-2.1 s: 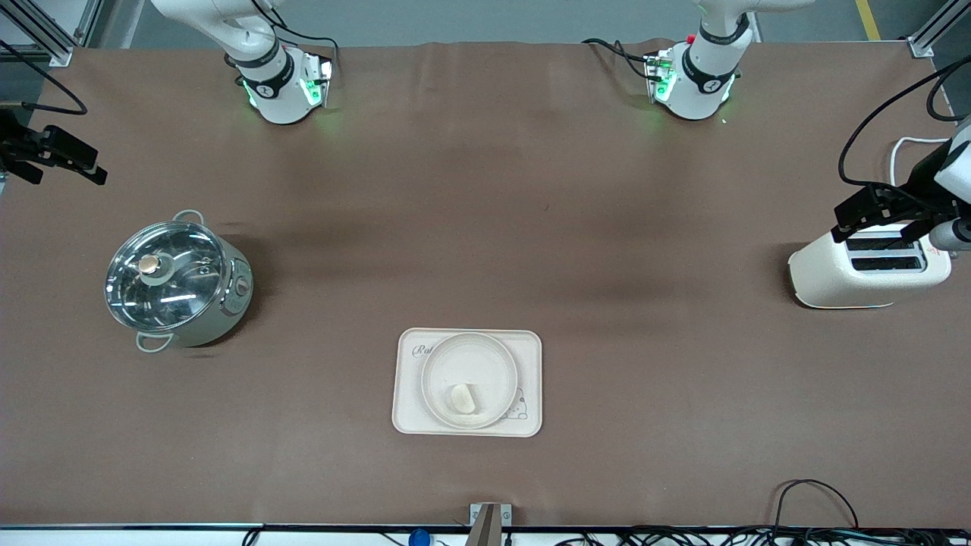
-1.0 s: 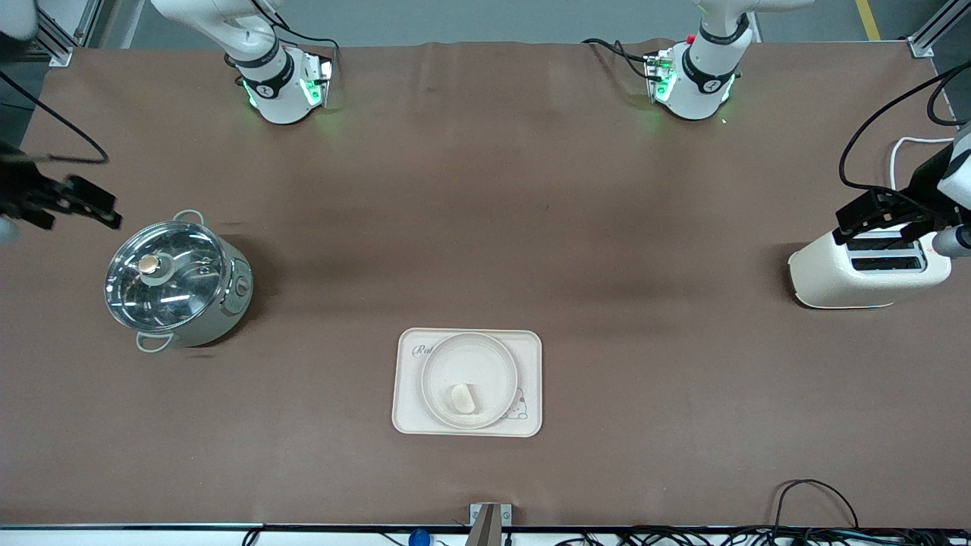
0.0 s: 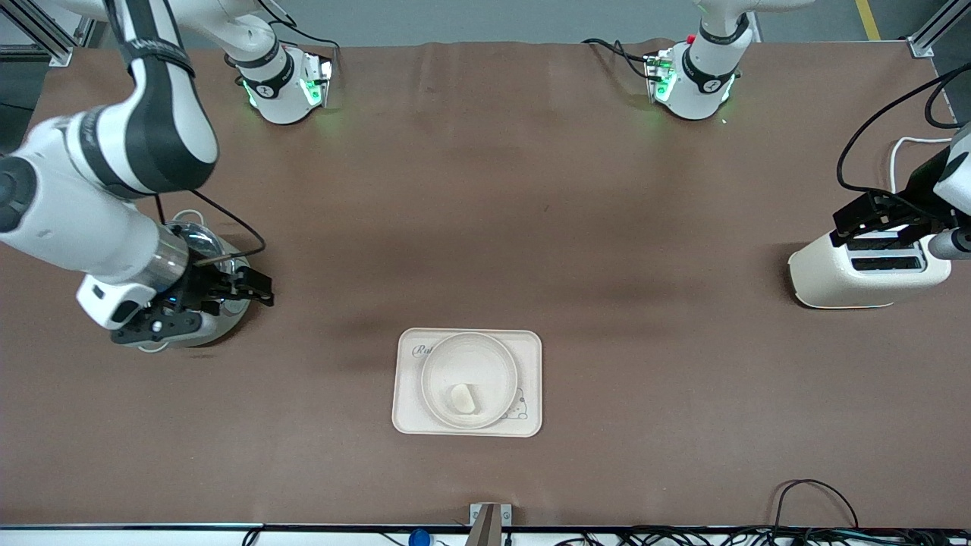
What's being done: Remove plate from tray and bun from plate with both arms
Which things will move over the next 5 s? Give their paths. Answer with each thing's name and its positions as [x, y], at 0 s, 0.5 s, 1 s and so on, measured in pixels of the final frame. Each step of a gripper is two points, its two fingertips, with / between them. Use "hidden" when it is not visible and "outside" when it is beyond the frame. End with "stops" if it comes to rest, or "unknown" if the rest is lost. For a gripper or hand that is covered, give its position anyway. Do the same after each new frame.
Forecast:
round cream plate: [470, 381] [470, 381] [470, 381] [470, 381] [470, 381] [470, 381] [470, 381] [471, 382] [473, 385] [483, 347] [480, 294]
small white bun: [461, 399] [461, 399] [461, 399] [461, 399] [461, 399] [461, 399] [461, 399] [464, 400] [464, 403] [476, 368] [475, 314]
robot's right gripper: [220, 310]/[270, 301] [254, 310]/[298, 301] [327, 334]/[365, 329] [367, 343]/[403, 343] [398, 359]/[426, 362] [414, 367]/[437, 370] [418, 372]/[434, 374] [424, 374]/[430, 375] [425, 379]/[427, 379] [438, 348]/[439, 348] [428, 295]/[430, 294]

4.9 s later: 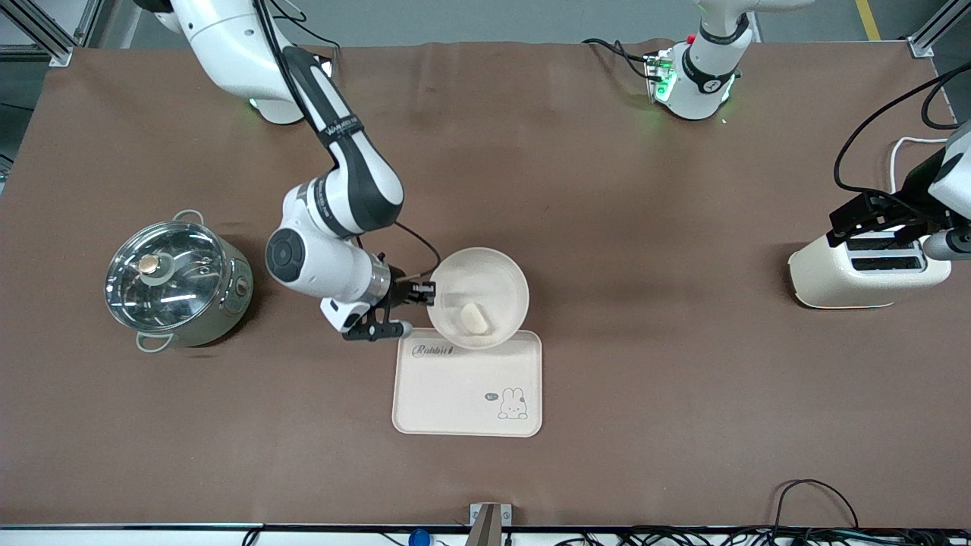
round cream plate: [478, 297] [488, 275] stops
small white bun: [473, 318] [485, 291] [484, 296] [484, 297] [484, 297] [484, 297] [484, 297] [484, 297] hidden hidden [712, 340]
robot's left gripper: [832, 242]/[894, 241] [830, 240]/[892, 240] [795, 222]/[855, 224] [655, 230]/[709, 223] [546, 277]/[592, 270] [486, 289]/[526, 279] [462, 290]/[499, 279] [465, 301]/[492, 291] [474, 301]/[480, 299] [564, 318]/[568, 318] [701, 338]/[704, 338]
robot's right gripper: [429, 301]/[430, 300] [442, 278]/[444, 278] [442, 283]/[443, 283] [431, 287]/[452, 284] [336, 294]/[376, 292] [185, 291]/[237, 287] [103, 270]/[157, 268] [88, 264]/[146, 261] [61, 242]/[124, 238] [36, 205]/[100, 203] [39, 205]/[103, 203]

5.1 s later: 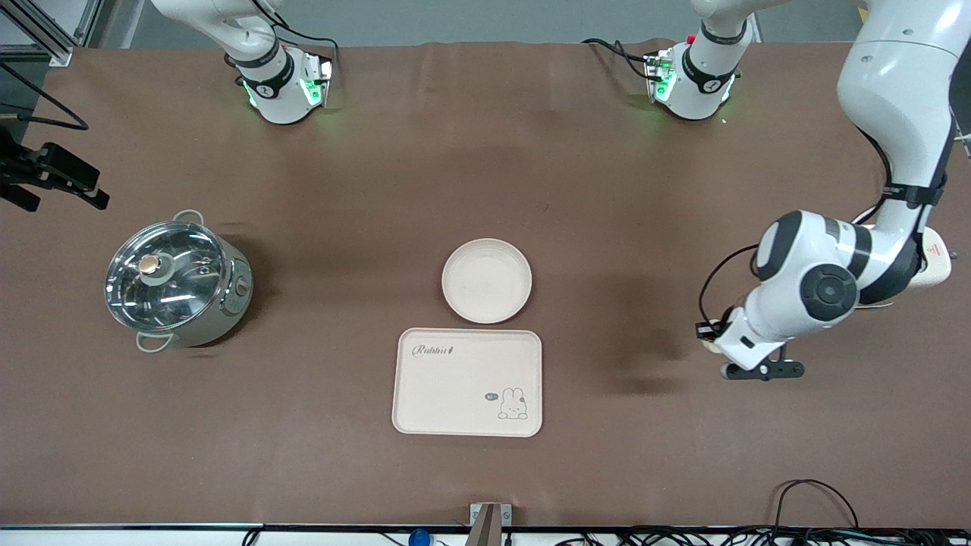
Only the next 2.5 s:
small white bun: [712, 340] [708, 347] [691, 366] stops
robot's left gripper: [709, 338]/[713, 338] [704, 345]/[731, 343] [707, 359]/[751, 358] [724, 351]/[776, 352] [751, 264]/[813, 261] [801, 213]/[864, 214]
robot's right gripper: [40, 205]/[104, 204] [48, 216]/[111, 214] [52, 229]/[116, 226] stops

